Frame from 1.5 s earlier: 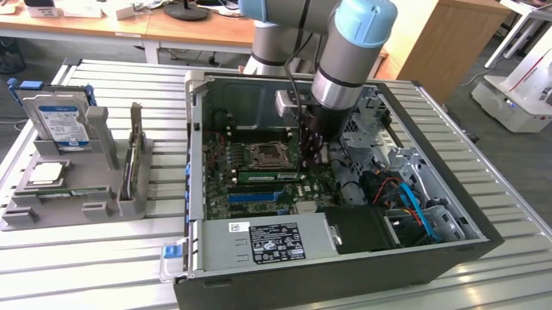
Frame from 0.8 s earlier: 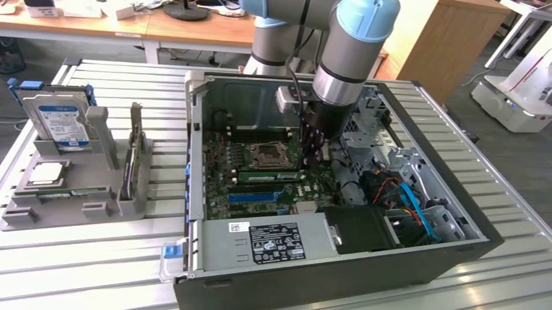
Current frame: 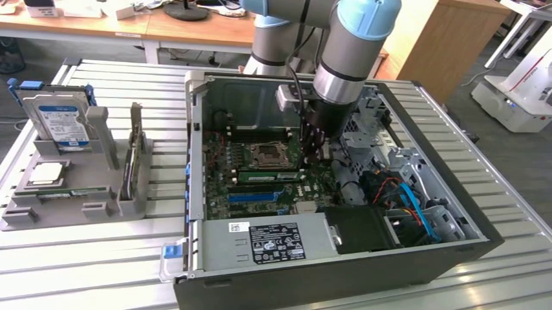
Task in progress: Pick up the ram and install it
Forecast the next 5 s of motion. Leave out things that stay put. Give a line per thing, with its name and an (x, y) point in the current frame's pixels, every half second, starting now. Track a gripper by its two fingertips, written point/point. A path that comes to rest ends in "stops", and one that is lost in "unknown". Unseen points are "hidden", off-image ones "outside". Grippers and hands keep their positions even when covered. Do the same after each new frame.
black robot gripper: (301, 168)/(300, 164) (301, 167)/(300, 164) (299, 166)/(298, 163) (295, 168)/(294, 164) (289, 168)/(289, 165) (283, 169)/(283, 165) (277, 169)/(277, 166) (273, 170)/(273, 166) (270, 170)/(270, 166) (267, 170)/(267, 167) (263, 170)/(263, 167)

